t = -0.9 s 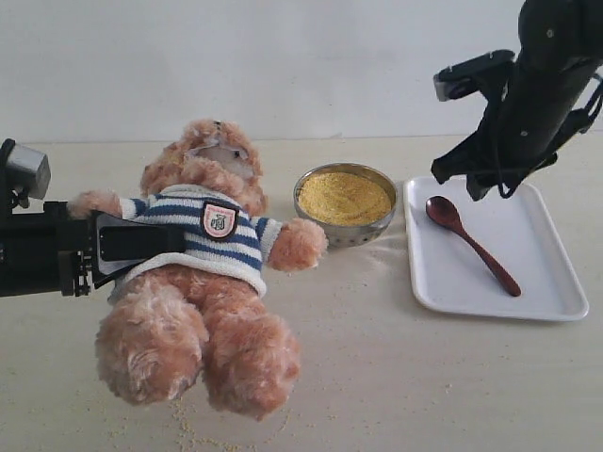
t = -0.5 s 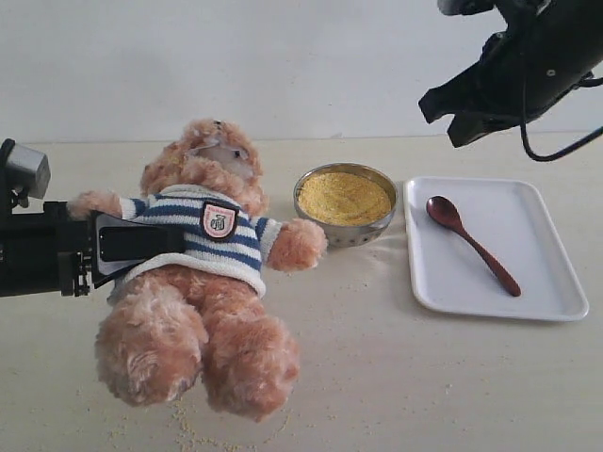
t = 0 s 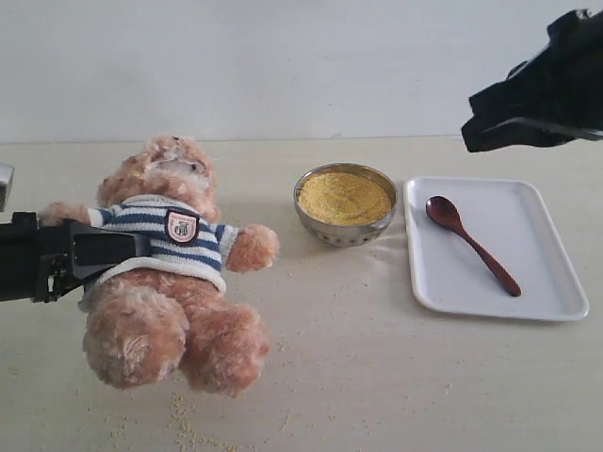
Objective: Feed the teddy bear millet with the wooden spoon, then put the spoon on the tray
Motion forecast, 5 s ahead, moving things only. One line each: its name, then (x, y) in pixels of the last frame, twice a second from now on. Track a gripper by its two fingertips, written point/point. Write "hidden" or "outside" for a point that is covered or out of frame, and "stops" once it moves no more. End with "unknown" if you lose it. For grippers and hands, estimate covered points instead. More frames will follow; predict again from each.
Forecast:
teddy bear in striped sweater: (164, 266) (162, 300) (160, 303) (157, 306) stops
robot's left gripper: (148, 248)/(160, 239) (143, 283)/(159, 277) (130, 297)/(150, 293) (131, 303)/(151, 294) (98, 281)/(122, 256) (58, 183)/(60, 181) (42, 152)/(44, 150) outside outside outside outside
robot's right gripper: (465, 137)/(467, 137) (337, 194)/(339, 192) (304, 230)/(306, 228) (303, 230)/(306, 228) (304, 232)/(306, 230) (312, 215)/(315, 213) (313, 210)/(316, 207) (314, 212)/(316, 209) (314, 213)/(316, 210) (318, 192)/(320, 189) (367, 125)/(369, 122)

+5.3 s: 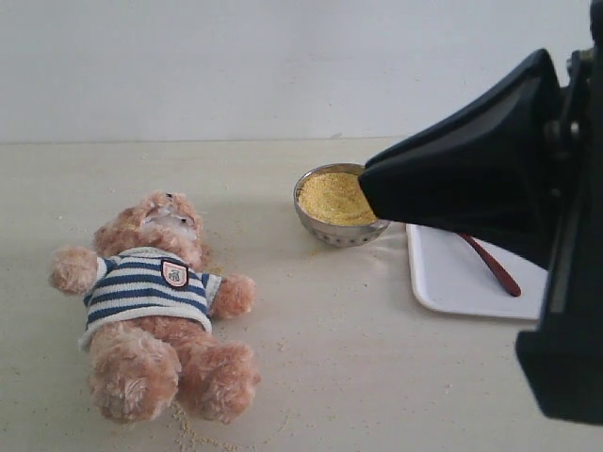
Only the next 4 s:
robot's right gripper: (369, 191)/(371, 189) (362, 160)/(364, 158) (367, 154)/(369, 151) (586, 166)/(588, 165) outside outside stops

